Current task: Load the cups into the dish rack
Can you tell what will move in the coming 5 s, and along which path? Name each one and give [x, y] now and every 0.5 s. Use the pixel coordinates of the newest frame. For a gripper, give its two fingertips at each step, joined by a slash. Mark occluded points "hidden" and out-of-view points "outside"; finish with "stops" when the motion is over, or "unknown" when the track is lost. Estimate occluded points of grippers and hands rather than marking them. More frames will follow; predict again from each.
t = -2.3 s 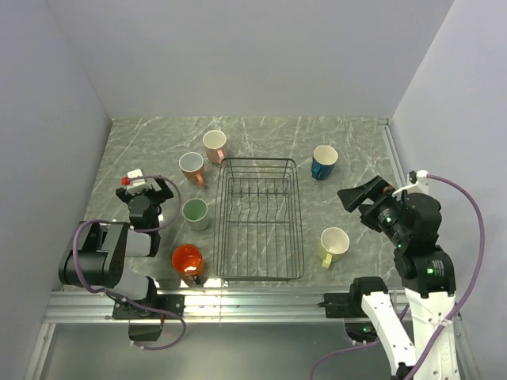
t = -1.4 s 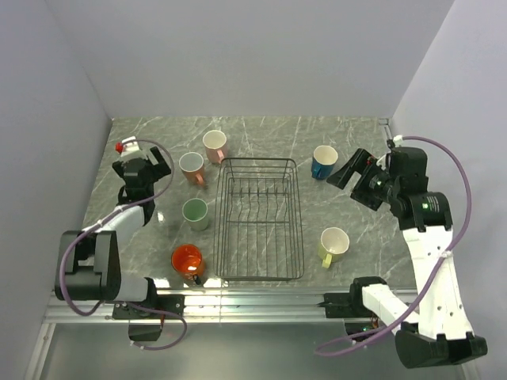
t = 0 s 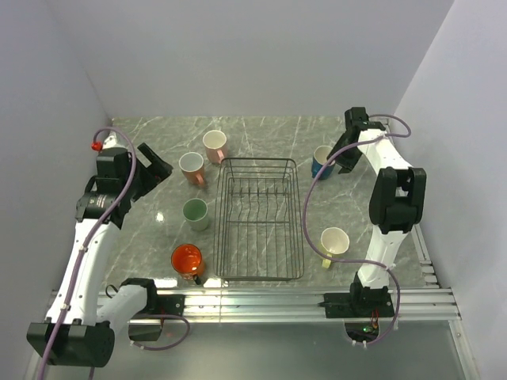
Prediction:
blue mug: [322, 162] [318, 146] [309, 129] [304, 137] [299, 144] [284, 149] [252, 159] [245, 175] [235, 170] [237, 160] [240, 162]
robot's left gripper: [149, 184]/[170, 167] [155, 186]/[176, 171] [213, 155]/[228, 146] [275, 162]/[282, 152] [298, 162]/[299, 160] [286, 163]/[288, 162] [234, 171]/[238, 171] [227, 181]/[230, 181] [222, 177]/[224, 177] [222, 170]/[224, 170] [227, 176]/[228, 176]
robot's right gripper: [331, 166]/[340, 172] [334, 169]/[334, 169] [319, 137]/[319, 137] [308, 149]/[308, 150] [305, 152]/[305, 152] [305, 154]/[311, 163] [318, 181]/[332, 192] [322, 199]/[338, 208] [323, 208]/[339, 216] [320, 210]/[335, 217] [317, 214]/[333, 220]

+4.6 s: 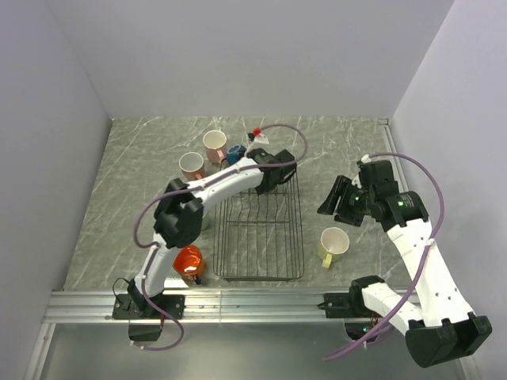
blue mug: [238, 158] [240, 162] [260, 170] [268, 174] hidden [266, 177] [266, 177] [266, 177] [266, 177] [266, 177] hidden
yellow mug: [334, 245] [334, 245] [334, 245] [334, 245] [334, 245] [334, 245] [334, 245] [336, 246] [335, 230] [302, 186] [290, 176]
robot's left gripper: [227, 172]/[229, 172] [227, 175]/[228, 175] [243, 180]/[245, 181] [243, 178]/[259, 185] [238, 165]/[268, 170] [209, 176]/[241, 177] [210, 188]/[240, 188] [210, 191]/[240, 192] [216, 189]/[246, 190] [276, 192]/[294, 192] [286, 185]/[299, 183]
robot's right gripper: [319, 211]/[335, 218] [317, 215]/[332, 221] [315, 214]/[331, 219] [318, 220]/[333, 225] [317, 223]/[332, 228] [316, 230]/[331, 236] [315, 239]/[325, 244] [321, 242]/[322, 242] [330, 219]/[331, 220] [302, 177]/[303, 178] [293, 167]/[294, 168]

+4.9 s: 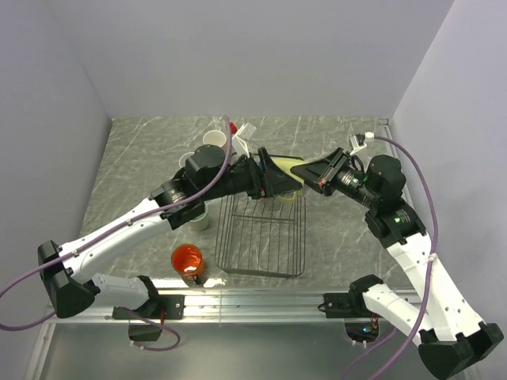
yellow mug: [290, 177] [292, 165] [287, 161] [294, 166] [292, 173] [293, 165] [285, 154] [282, 155] [284, 168] [281, 172] [280, 178]
robot's left gripper: [288, 186]/[301, 185] [265, 173]/[279, 170] [282, 181]/[288, 179] [283, 178]/[290, 176] [273, 177]/[273, 177] [266, 165]/[266, 165] [271, 166]/[271, 166] [269, 159]/[269, 159] [273, 171]/[273, 171] [266, 174]/[270, 180] [255, 178]/[267, 191]
robot's right gripper: [292, 168]/[293, 169] [300, 158]/[300, 158] [294, 157]/[294, 158] [301, 160]/[302, 164] [327, 187]/[344, 198] [330, 195]/[349, 205] [329, 197]/[349, 205] [334, 203]/[355, 210] [337, 207]/[358, 214] [335, 212]/[356, 219] [327, 215]/[346, 223]

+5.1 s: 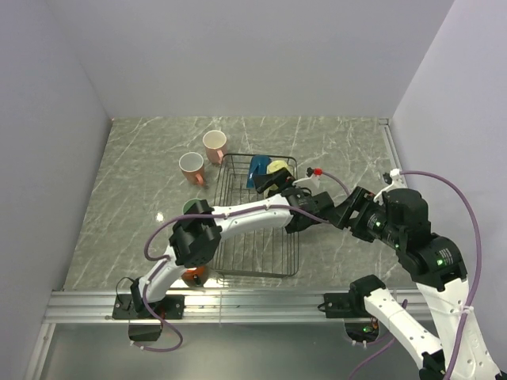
blue mug: [258, 172] [258, 172] hidden [258, 172] [258, 172] [258, 172] [258, 172] [258, 172] [255, 169] [247, 164] [239, 166]
robot's left gripper: [254, 177]/[267, 191] [250, 171]/[270, 187] [223, 168]/[252, 179] [171, 158]/[203, 152] [221, 161]/[242, 159] [238, 168]/[254, 168] [248, 174]/[258, 174] [253, 173]/[256, 173] [252, 171]/[254, 172] [242, 162]/[245, 163] [235, 164]/[238, 164]
robot's right gripper: [326, 213]/[344, 222] [320, 204]/[335, 213] [304, 181]/[315, 186] [287, 170]/[301, 176] [276, 186]/[291, 189] [288, 207]/[304, 210] [293, 208]/[309, 211] [299, 213]/[315, 217] [300, 214]/[316, 218] [300, 218]/[315, 221] [300, 219]/[315, 222]

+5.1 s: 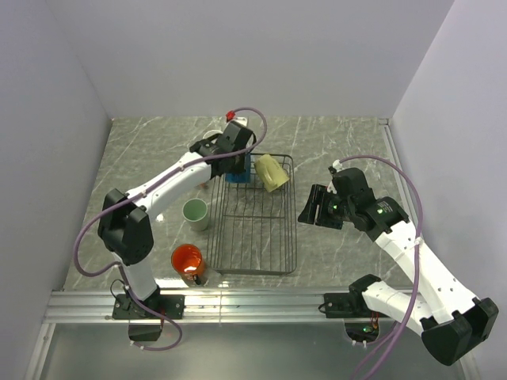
blue mug: [238, 166] [239, 177] [239, 177] [239, 177] [239, 177] [239, 176] [242, 174] [252, 167] stops
yellow mug: [272, 173] [273, 175] [273, 175] [273, 175] [273, 175] [274, 175] [278, 171] [292, 156] [296, 156] [287, 153] [283, 160]
black wire dish rack: [253, 215] [254, 216] [254, 216] [254, 216] [254, 216] [255, 215] [257, 214] [265, 208] stops
robot's left gripper: [235, 167]/[238, 167] [235, 179]/[239, 179] [225, 178]/[250, 180] [205, 159]/[234, 155] [177, 194]/[202, 186] [170, 202]/[195, 193] [173, 202]/[198, 194] [175, 203]/[199, 196] [176, 200]/[201, 193] [174, 203]/[199, 195] [173, 207]/[197, 200]
robot's right gripper: [300, 219]/[315, 222] [299, 220]/[315, 223] [297, 216]/[313, 220] [268, 173]/[285, 173] [261, 180]/[277, 177] [269, 177]/[269, 177] [272, 175]/[275, 174] [289, 148]/[292, 149] [295, 160]/[298, 161] [286, 154]/[289, 155] [280, 165]/[283, 166]

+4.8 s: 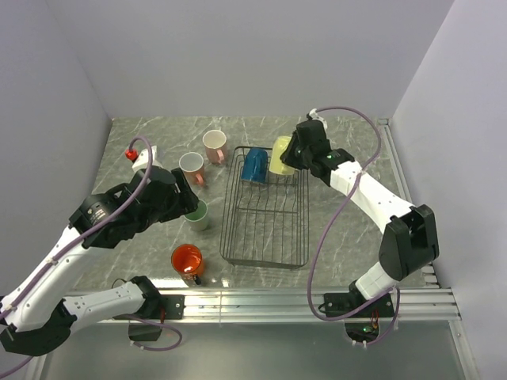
yellow mug: [284, 155] [280, 169] stops
green cup: [196, 214] [196, 214] [196, 214] [196, 214] [196, 214] [196, 214] [196, 214] [202, 182] [230, 166] [246, 163] [247, 162]
robot's left gripper: [172, 206]/[197, 199] [174, 207]/[199, 199] [174, 207]/[200, 200] [175, 206]/[201, 199] [181, 222]/[206, 217] [174, 210]/[195, 203] [184, 216]/[187, 215] [184, 191]/[184, 191] [223, 166]/[223, 166] [229, 164]/[229, 164] [231, 165]/[231, 165]
robot's right gripper: [282, 157]/[285, 158] [281, 170]/[284, 171] [276, 173]/[283, 175] [272, 164]/[295, 172] [296, 148]/[323, 158] [319, 190]/[346, 198] [327, 204]/[355, 212] [311, 203]/[336, 208] [268, 178]/[273, 182] [266, 172]/[266, 178] [263, 160]/[259, 170]

